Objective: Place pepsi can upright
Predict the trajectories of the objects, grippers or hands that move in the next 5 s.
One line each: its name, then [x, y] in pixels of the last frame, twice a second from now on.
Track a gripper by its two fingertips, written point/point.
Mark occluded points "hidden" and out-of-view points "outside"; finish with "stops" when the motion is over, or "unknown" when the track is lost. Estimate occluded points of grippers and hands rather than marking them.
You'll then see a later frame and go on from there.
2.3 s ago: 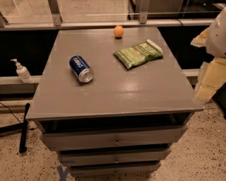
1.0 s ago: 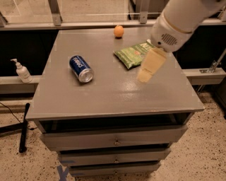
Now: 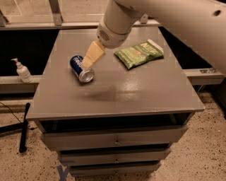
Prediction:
blue pepsi can: [81, 69] [81, 69] [81, 69] [82, 69] [84, 68] [85, 66] [85, 63] [84, 58] [84, 57] [85, 59] [82, 57]
robot gripper with yellow fingers: [84, 68]/[108, 41] [71, 71]/[101, 46] [57, 74]/[93, 51] [52, 76]/[89, 55] [62, 75]/[90, 57] [72, 74]/[91, 60] [75, 70]/[90, 57] [73, 63]/[89, 51] [71, 61]/[88, 48] [72, 63]/[86, 51] [69, 61]/[83, 49]

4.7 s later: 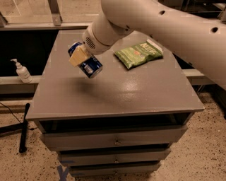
blue pepsi can: [85, 60] [80, 56] [76, 52] [71, 48] [67, 43] [65, 41] [64, 42] [63, 45] [64, 47] stops
robot gripper with yellow fingers: [72, 64]/[86, 52] [67, 59]/[81, 48] [63, 54]/[77, 43] [58, 49]/[72, 39] [54, 43]/[70, 34] [53, 40]/[70, 31] [52, 41]/[69, 33] [51, 43]/[68, 35] [52, 46]/[68, 36] [53, 51]/[76, 36] [55, 56]/[84, 37]

